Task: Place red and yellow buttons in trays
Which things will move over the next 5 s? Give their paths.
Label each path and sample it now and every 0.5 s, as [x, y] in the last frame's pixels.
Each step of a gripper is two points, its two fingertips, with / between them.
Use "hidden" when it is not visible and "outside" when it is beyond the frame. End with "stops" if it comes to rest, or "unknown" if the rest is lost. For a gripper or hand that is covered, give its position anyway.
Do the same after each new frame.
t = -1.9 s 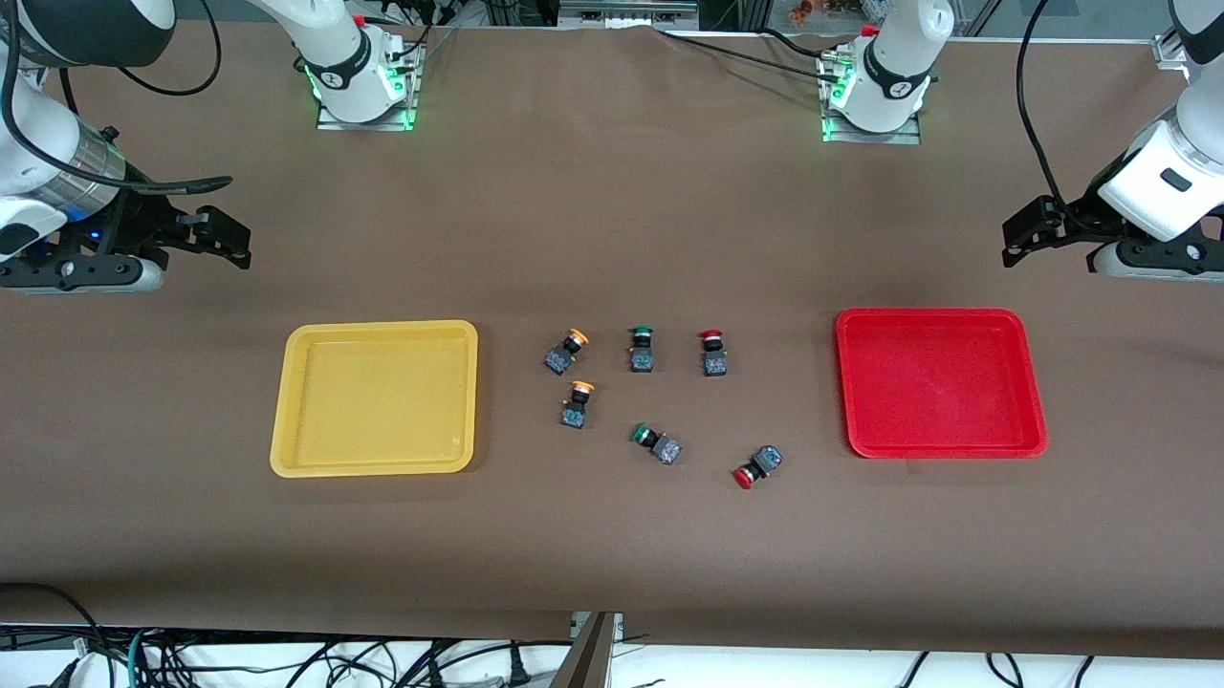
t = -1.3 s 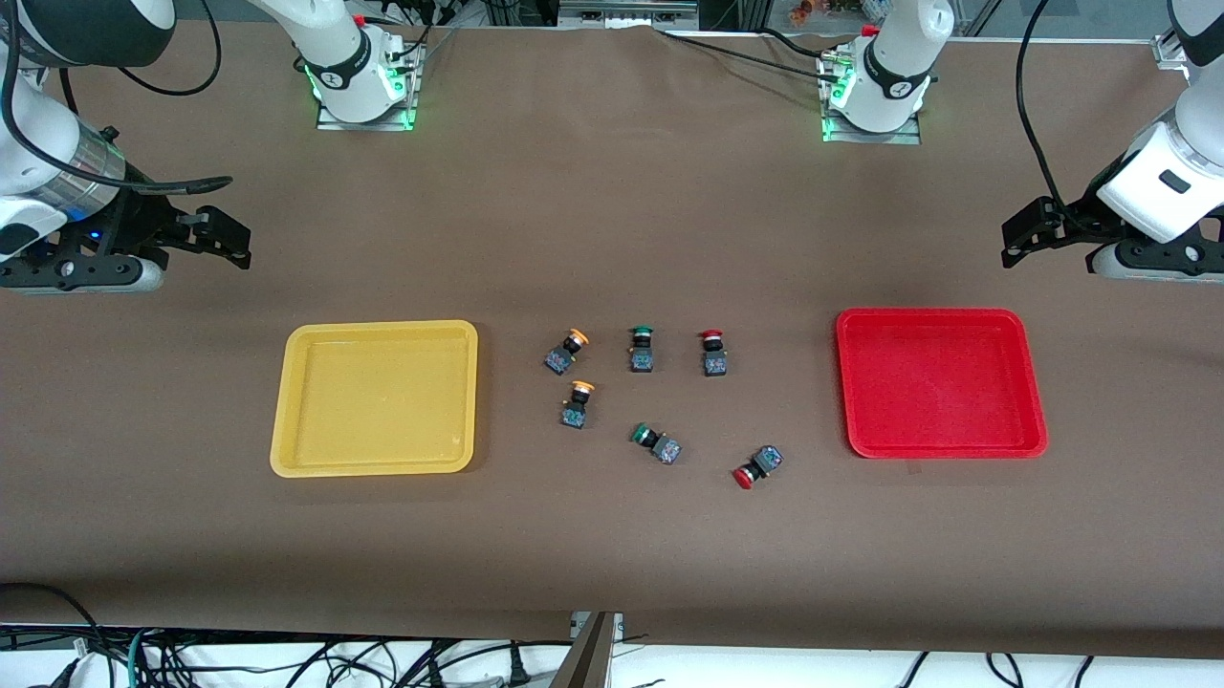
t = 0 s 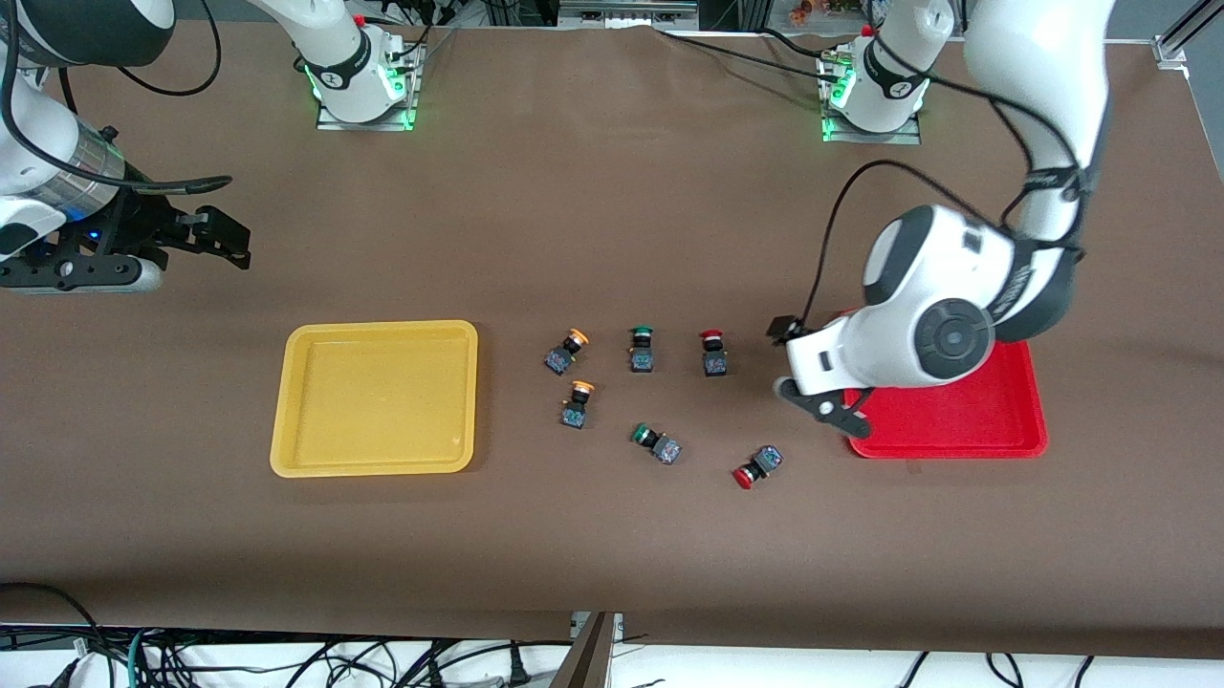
red push button: [757, 466] [757, 466] [757, 466] [755, 466] [748, 466] hidden hidden hidden hidden [885, 386] [885, 386]
yellow push button: [566, 352] [566, 352] [566, 352] [566, 352] [566, 352] [566, 352] [566, 352] [566, 352] [566, 352] [563, 350] [530, 355]
robot's left gripper: [779, 339]/[830, 368] [749, 407]/[781, 452] [753, 430]/[781, 476] [758, 439]/[781, 477] [751, 451]/[763, 472] [825, 395]/[839, 417] [885, 370]/[900, 389] [893, 364]/[909, 384] [870, 345]/[901, 386] [775, 317]/[819, 346] [737, 332]/[787, 346]
robot's right gripper: [170, 265]/[245, 264] [170, 265]/[245, 264] [170, 265]/[245, 264] [170, 265]/[245, 264] [170, 266]/[245, 264] [239, 299]/[308, 295] [410, 344]/[467, 347] [510, 348]/[557, 365] [538, 342]/[581, 361] [543, 342]/[574, 357] [519, 353]/[540, 361]

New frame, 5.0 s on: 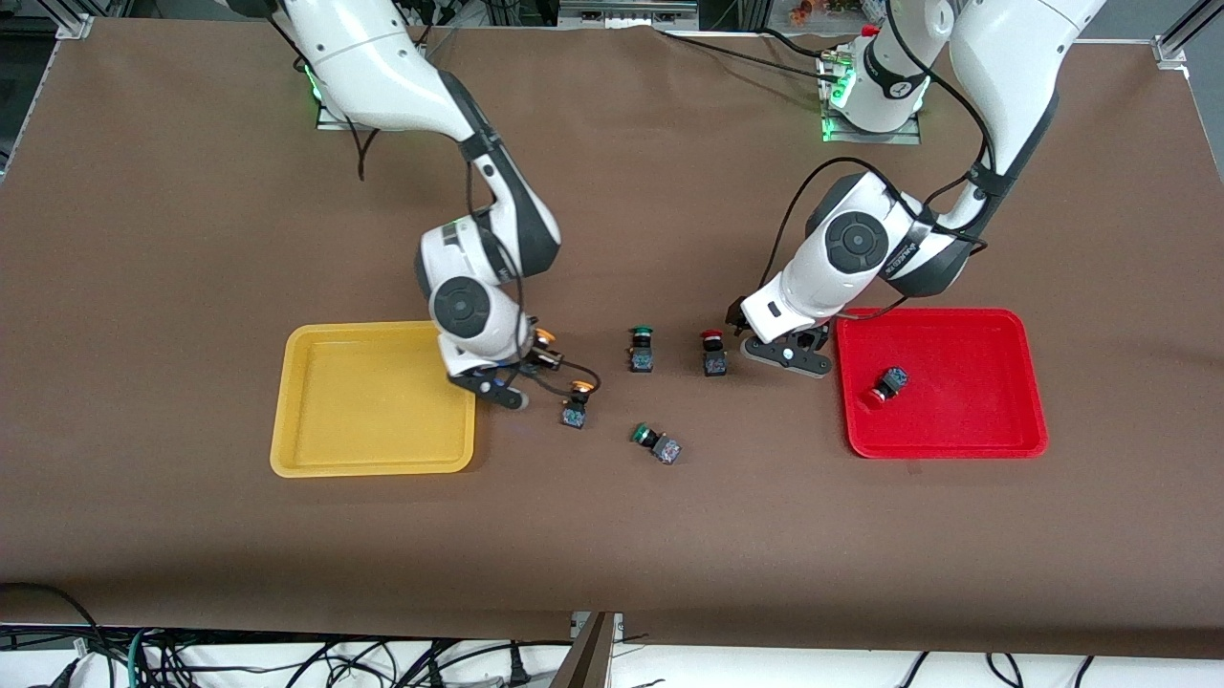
yellow push button: [537, 354] [402, 375] [381, 382] hidden hidden [381, 382] hidden hidden hidden hidden hidden
yellow push button: [578, 403] [578, 403] [578, 403] [578, 403] [578, 403] [571, 403] [532, 401] [494, 398] [440, 392] [430, 384] [426, 382]
robot's left gripper: [738, 331]/[788, 345] [705, 343]/[752, 358] [700, 351]/[745, 366] [691, 346]/[732, 360] [698, 357]/[718, 364] [751, 354]/[773, 360] [753, 353]/[774, 359] [763, 344]/[785, 350] [765, 340]/[787, 346] [906, 347]/[929, 356] [895, 344]/[917, 355]
robot's right gripper: [524, 352]/[545, 361] [391, 377]/[415, 380] [366, 380]/[401, 384] [391, 385]/[434, 393] [501, 395]/[540, 411] [556, 408]/[594, 422] [573, 409]/[594, 416] [517, 403]/[539, 408] [421, 386]/[445, 389] stops

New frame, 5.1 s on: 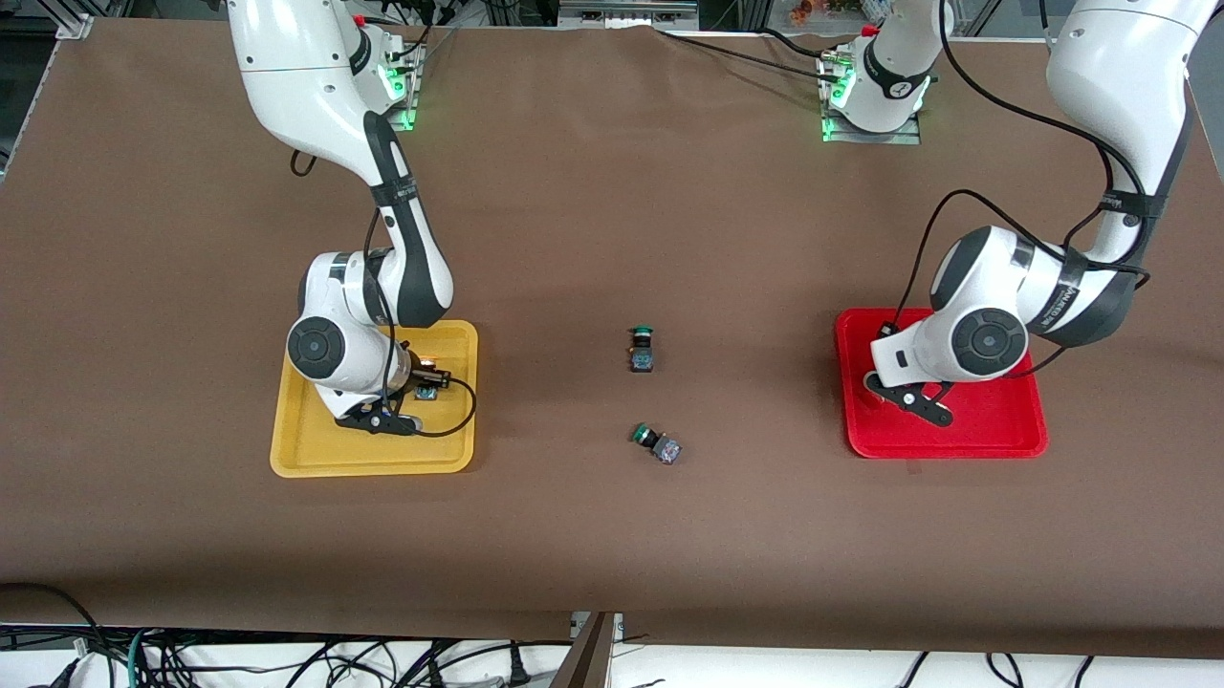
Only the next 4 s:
robot's left gripper: [897, 346]/[919, 357] [933, 374]/[951, 389] [934, 385]/[959, 410] [918, 371]/[955, 409] [856, 321]/[911, 342] [956, 315]/[1030, 327] [980, 326]/[1059, 330] [999, 284]/[1073, 277] [986, 268]/[1059, 263]
robot's right gripper: [417, 379]/[440, 382] [416, 379]/[441, 383] [398, 384]/[447, 391] [356, 349]/[412, 353] [265, 272]/[330, 272] [187, 255]/[255, 253] [184, 255]/[254, 251] [171, 265]/[244, 262] [172, 268]/[245, 265]

